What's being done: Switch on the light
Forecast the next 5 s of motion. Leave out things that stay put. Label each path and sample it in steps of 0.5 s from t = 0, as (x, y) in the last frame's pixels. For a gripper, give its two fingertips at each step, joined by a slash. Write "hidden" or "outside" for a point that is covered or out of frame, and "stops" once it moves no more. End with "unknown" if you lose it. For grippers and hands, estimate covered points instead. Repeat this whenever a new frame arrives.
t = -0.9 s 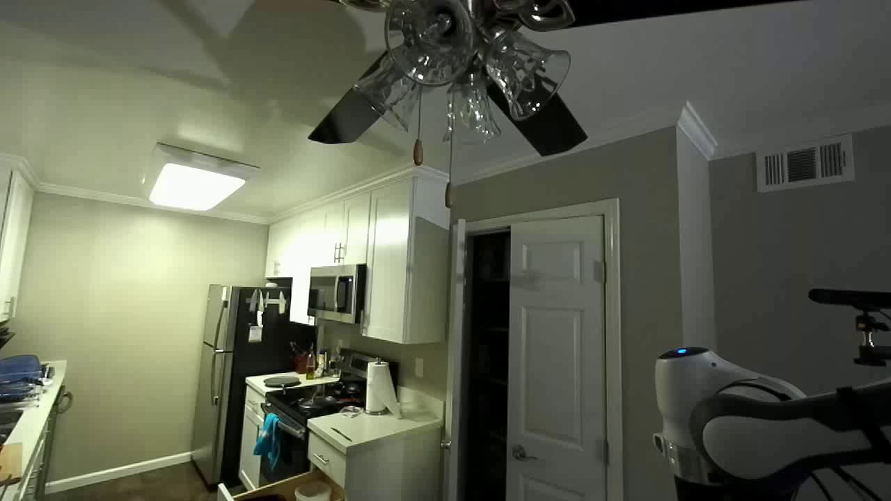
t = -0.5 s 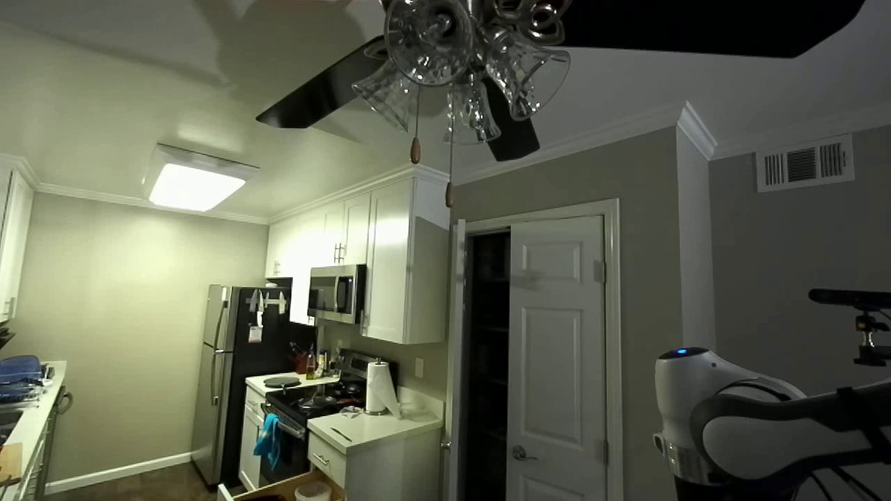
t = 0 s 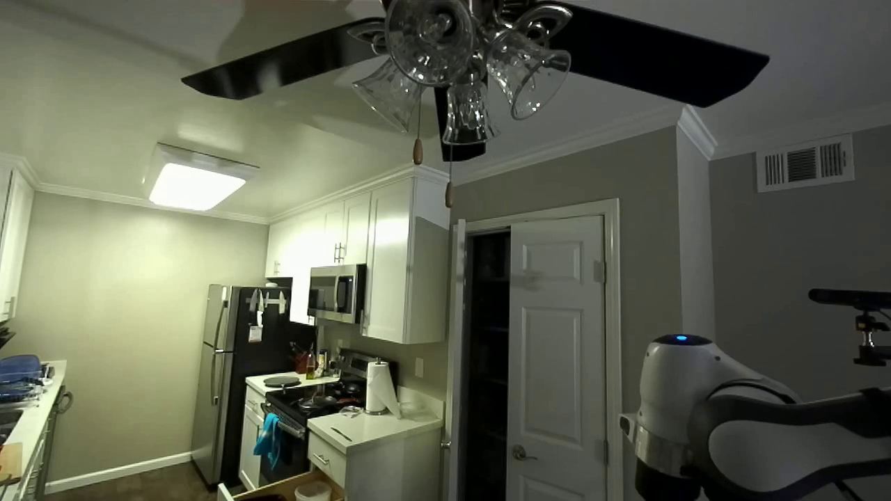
gripper: outside (584, 494)/outside (516, 378)/(496, 410) (479, 288)/(450, 297) (479, 263)/(445, 260) (473, 223)/(437, 213) (468, 193)/(430, 180) (463, 195)/(425, 185) (451, 197)/(432, 193) (446, 198)/(438, 197) (451, 209)/(443, 208)

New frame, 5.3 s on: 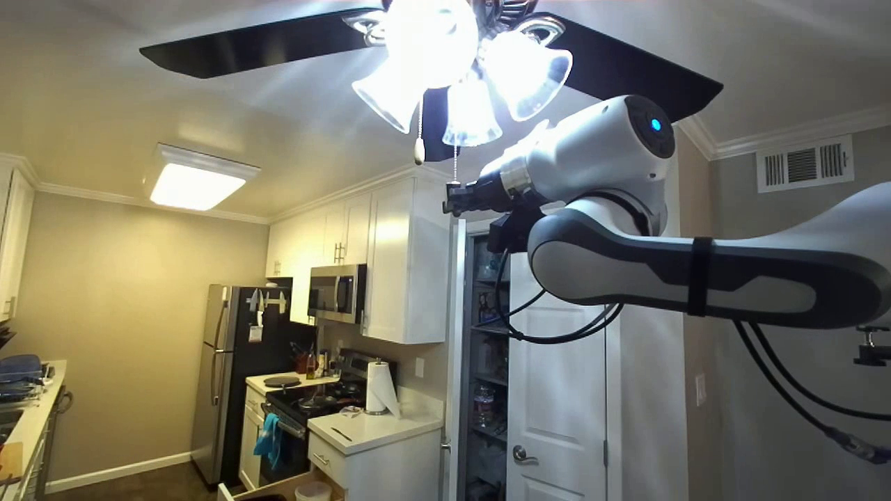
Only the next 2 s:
wooden pull-chain knob: (455, 206) (441, 173) (456, 179) (444, 181) (454, 185)
gripper: (454, 209)/(445, 208) (464, 244)/(438, 246) (481, 284)/(442, 297) (482, 292)/(445, 306) (482, 292)/(445, 306)

